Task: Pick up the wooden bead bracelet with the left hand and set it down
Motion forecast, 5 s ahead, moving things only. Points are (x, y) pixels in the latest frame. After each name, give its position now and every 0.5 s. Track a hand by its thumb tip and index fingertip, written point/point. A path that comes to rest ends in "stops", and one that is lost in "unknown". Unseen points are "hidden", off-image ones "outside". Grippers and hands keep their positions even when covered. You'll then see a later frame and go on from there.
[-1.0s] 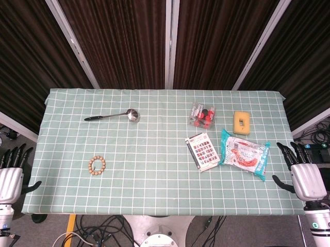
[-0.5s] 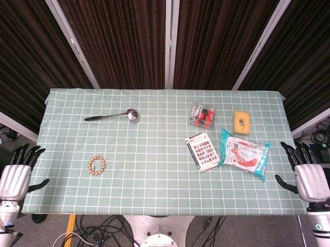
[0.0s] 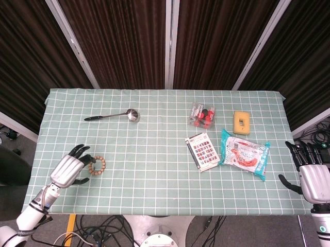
wooden bead bracelet: (97, 165) (97, 165) (97, 165) (97, 164) (99, 164) (103, 165) (107, 162) (109, 161) stops
left robot hand: (89, 179)/(95, 161) (98, 180)/(104, 167) (96, 176)/(100, 169) (96, 174)/(98, 169) (97, 172)/(99, 168) (102, 168)/(102, 166) (110, 161)/(108, 166) (112, 161)/(110, 168) (110, 162)/(109, 170) stops
right robot hand: (279, 175)/(286, 142) (278, 174)/(284, 141) (279, 175)/(285, 142) (279, 175)/(286, 142) (280, 175)/(288, 143) (282, 175)/(291, 142) (283, 174)/(293, 141) (286, 172)/(298, 139) (288, 170)/(300, 136) (292, 167)/(306, 133) (292, 169)/(304, 134)

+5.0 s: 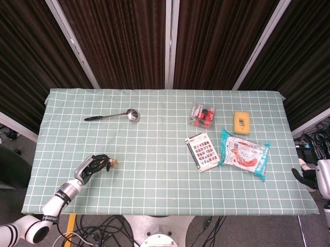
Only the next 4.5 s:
wooden bead bracelet: (110, 163) (109, 164) (110, 161) (110, 161) (111, 162) (113, 162) (108, 151) (105, 147) (112, 155) (112, 155)
left robot hand: (109, 162)/(108, 171) (107, 160)/(106, 170) (111, 160)/(109, 169) (113, 161)/(109, 170) (109, 160)/(109, 170) (109, 159)/(110, 169) (107, 151)/(112, 158) (102, 151)/(105, 147) (76, 151)/(73, 132) (39, 167)/(35, 149)
right robot hand: (292, 169)/(304, 134) (292, 169)/(304, 135) (292, 169)/(305, 135) (292, 169)/(306, 135) (293, 169)/(307, 135) (294, 169)/(308, 135) (295, 169)/(309, 135) (296, 171)/(310, 137) (292, 177)/(303, 144) (283, 182)/(289, 149)

